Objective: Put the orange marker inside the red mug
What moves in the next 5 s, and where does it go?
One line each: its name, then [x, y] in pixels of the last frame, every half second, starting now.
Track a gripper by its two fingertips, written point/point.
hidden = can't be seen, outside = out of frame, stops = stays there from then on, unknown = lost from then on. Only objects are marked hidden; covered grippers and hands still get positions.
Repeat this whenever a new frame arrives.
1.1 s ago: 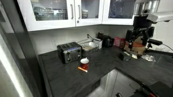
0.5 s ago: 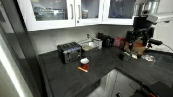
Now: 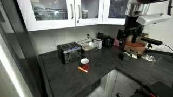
gripper: [133, 43]/[121, 46] [109, 51]/[100, 56] [97, 56]/[90, 60] [90, 62]/[84, 66] [88, 63]/[82, 67] [89, 64]/[83, 69] [88, 67]/[83, 72] [87, 68]/[82, 73] [87, 69]/[82, 74] [86, 70]/[83, 73] [84, 71]/[83, 73]

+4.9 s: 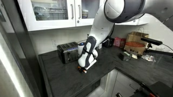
orange marker: [82, 70] [77, 72] [77, 70] [78, 65] [78, 59] [82, 60] [84, 60] [86, 60] [87, 60] [86, 62] [85, 63]
gripper: [85, 71]/[84, 72] [80, 74]/[78, 75] [79, 73]/[77, 73] [78, 68]/[75, 67] [77, 63]/[75, 61] [79, 63]/[78, 61] [82, 64]/[81, 62] [83, 61]/[83, 59] [83, 62]/[82, 60] [82, 63]/[81, 60] [83, 65]/[79, 58]

